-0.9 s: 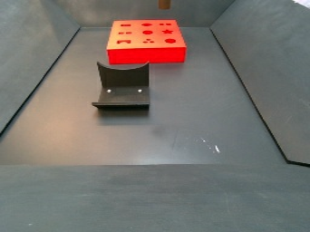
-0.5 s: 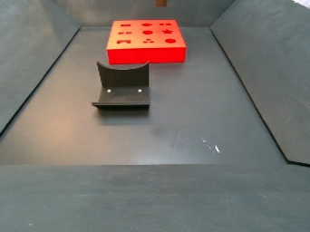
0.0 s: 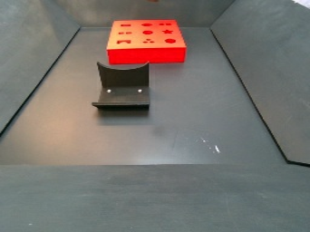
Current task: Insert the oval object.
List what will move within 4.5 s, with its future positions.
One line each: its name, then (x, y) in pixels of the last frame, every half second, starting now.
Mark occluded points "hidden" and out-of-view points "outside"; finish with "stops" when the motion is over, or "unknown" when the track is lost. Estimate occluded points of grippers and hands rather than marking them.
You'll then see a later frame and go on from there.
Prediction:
brown oval peg: (153, 1) (146, 3) (141, 6) (140, 8) (142, 9) (144, 10) (146, 12) stops

